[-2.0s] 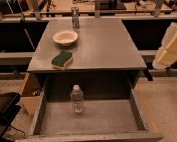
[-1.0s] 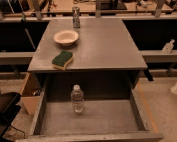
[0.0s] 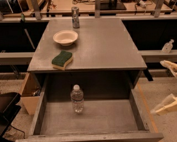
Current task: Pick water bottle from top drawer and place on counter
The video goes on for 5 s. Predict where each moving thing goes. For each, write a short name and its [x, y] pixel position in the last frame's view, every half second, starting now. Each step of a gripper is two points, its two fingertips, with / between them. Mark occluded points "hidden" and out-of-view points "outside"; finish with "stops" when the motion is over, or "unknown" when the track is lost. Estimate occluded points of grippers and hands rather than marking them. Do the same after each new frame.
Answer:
clear plastic water bottle: [77, 100] [77, 100] [77, 100] [77, 100] [77, 100] [77, 100] [77, 100] [77, 99] [78, 97] [76, 95] [75, 95]
robot gripper: [151, 112]/[161, 62] [138, 118]/[147, 69] [120, 119]/[129, 75] [99, 118]/[109, 81] [84, 116]/[96, 82] [83, 116]/[94, 81] [79, 113]/[90, 80] [73, 107]/[82, 80] [70, 99]/[77, 83] [69, 96]/[74, 84] [68, 95]/[74, 84]

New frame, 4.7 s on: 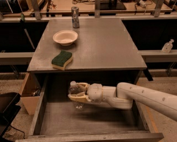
clear plastic water bottle: [76, 96] [75, 94] [78, 84] [83, 68] [88, 53] [89, 39] [91, 25] [93, 15] [98, 11] [107, 11] [110, 14]
robot gripper: [69, 96]/[74, 84] [68, 95]/[73, 83] [71, 83]/[76, 73] [75, 67]/[81, 57] [80, 51]/[86, 40] [81, 37]/[87, 27] [83, 22]/[89, 13] [84, 12]/[91, 4] [90, 7]/[97, 0] [99, 7]/[106, 0] [103, 9]/[110, 3]

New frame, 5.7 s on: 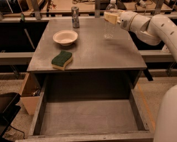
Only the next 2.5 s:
clear plastic water bottle: [111, 19] [110, 22] [110, 25] stops
robot gripper: [105, 15]/[111, 10] [104, 18]/[111, 13] [104, 21]/[110, 15] [103, 21]/[110, 16] stops

